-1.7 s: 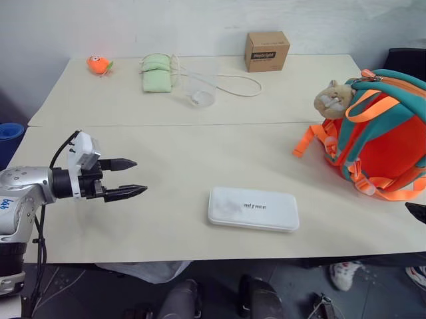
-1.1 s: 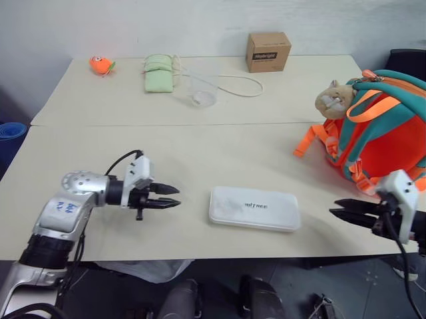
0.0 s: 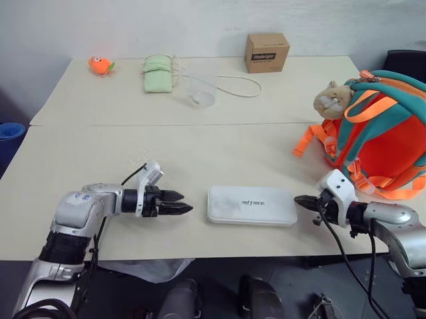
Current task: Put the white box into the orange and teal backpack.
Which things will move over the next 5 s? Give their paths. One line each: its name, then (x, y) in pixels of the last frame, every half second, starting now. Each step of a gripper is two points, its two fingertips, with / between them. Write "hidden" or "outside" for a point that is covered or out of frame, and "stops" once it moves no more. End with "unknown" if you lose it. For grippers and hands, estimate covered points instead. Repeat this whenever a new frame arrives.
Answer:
white flat box: (252, 205) (246, 202) (238, 199) (215, 182) (210, 163) (197, 111) (202, 98) (231, 132) (249, 134) (280, 143) (279, 145)
orange and teal backpack: (381, 132) (381, 132) (381, 132) (381, 132) (378, 126) (367, 129) (334, 163) (339, 175) (344, 184) (349, 183) (349, 179)
beige plush hamster zipper charm: (332, 101) (332, 101) (332, 101) (332, 101) (328, 93) (312, 106) (282, 154) (295, 174) (299, 185) stops
left gripper: (194, 208)/(184, 197) (206, 203)/(198, 198) (218, 198)/(213, 199) (204, 181)/(200, 185) (199, 164)/(195, 169) (186, 119)/(184, 125) (186, 113)/(184, 119) (213, 142)/(210, 139) (224, 143)/(221, 137) (255, 149)/(255, 139) (255, 151)/(257, 139)
right gripper: (294, 199)/(297, 198) (291, 202)/(295, 199) (288, 204)/(292, 200) (330, 175)/(356, 169) (324, 140)/(355, 134) (297, 148)/(320, 141) (296, 211)/(308, 196) (318, 233)/(325, 215) (321, 244)/(329, 225) (318, 232)/(326, 214) (321, 223)/(329, 206)

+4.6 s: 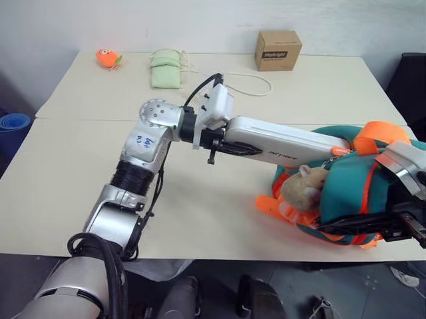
white flat box: (287, 146) (278, 145) (302, 158) (324, 171) hidden hidden hidden hidden hidden hidden hidden
orange and teal backpack: (350, 183) (349, 178) (347, 178) (347, 177) (350, 176) (348, 175) (339, 168) (329, 160) (330, 161) (331, 163) (336, 150)
beige plush hamster zipper charm: (305, 188) (300, 187) (294, 189) (292, 180) (299, 165) (306, 167) (272, 152) (232, 146) (236, 161) (238, 175) (235, 168)
left gripper: (263, 152)/(264, 140) (253, 151)/(255, 139) (280, 163)/(284, 137) (286, 161)/(290, 122) (285, 177)/(289, 136) (297, 183)/(300, 159) (260, 157)/(263, 146) (222, 149)/(224, 141) (228, 164)/(230, 157) (228, 177)/(230, 170) (228, 171)/(230, 162)
right gripper: (317, 228)/(326, 211) (322, 222)/(329, 205) (311, 221)/(319, 205) (304, 218)/(312, 203) (304, 213)/(313, 199) (298, 212)/(308, 197) (309, 204)/(319, 191) (328, 195)/(337, 184) (331, 194)/(340, 184) (329, 197)/(339, 187) (335, 168)/(345, 160)

